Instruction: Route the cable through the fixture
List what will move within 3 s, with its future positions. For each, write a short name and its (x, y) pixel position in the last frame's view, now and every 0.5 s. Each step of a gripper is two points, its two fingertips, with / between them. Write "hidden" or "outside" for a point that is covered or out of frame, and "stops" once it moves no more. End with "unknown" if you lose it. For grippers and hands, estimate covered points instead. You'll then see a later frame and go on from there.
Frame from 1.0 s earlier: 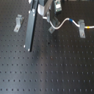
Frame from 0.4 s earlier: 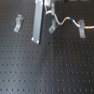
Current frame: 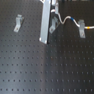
white cable with colored tape: (66, 19) (65, 19) (67, 18) (67, 17) (67, 17) (67, 18) (68, 17)
robot gripper: (57, 14)/(58, 13) (53, 15)/(54, 13) (51, 20)/(52, 18) (51, 21)/(52, 19) (51, 21)/(53, 19) (51, 20)/(53, 19) (51, 20)/(53, 19)

